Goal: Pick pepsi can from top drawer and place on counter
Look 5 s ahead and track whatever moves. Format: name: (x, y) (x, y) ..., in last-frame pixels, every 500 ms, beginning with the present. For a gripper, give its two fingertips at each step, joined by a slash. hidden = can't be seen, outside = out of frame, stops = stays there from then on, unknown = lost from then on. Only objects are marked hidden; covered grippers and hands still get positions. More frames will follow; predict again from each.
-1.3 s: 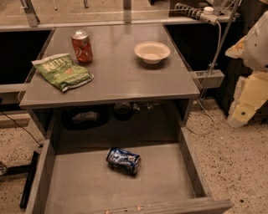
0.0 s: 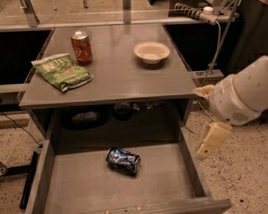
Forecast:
blue Pepsi can: (124, 160) (124, 160) (124, 160) (124, 160) (124, 160) (124, 160) (123, 160) (123, 160) (123, 161) (122, 159) (120, 145)
robot gripper: (194, 91)/(199, 158) (180, 106)/(183, 170) (175, 112)/(178, 175) (153, 128)/(153, 188) (136, 138)/(132, 195) (133, 137)/(125, 190) (129, 141)/(122, 182) (125, 147)/(121, 172) (124, 150)/(120, 169) (122, 147)/(119, 167) (120, 133)/(118, 153)

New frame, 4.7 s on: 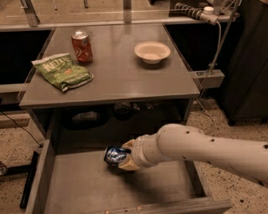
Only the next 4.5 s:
blue Pepsi can: (122, 158) (120, 138) (122, 116) (127, 92) (131, 65) (131, 62) (131, 59) (130, 60) (126, 67) (126, 67)
robot gripper: (122, 147)/(119, 166) (119, 126)/(117, 147) (122, 102)/(120, 125) (129, 76)/(126, 101) (135, 48)/(131, 74) (134, 48)/(131, 70) (134, 47)/(130, 66) (132, 48)/(129, 66) (128, 55)/(125, 73) (128, 55)/(125, 73)

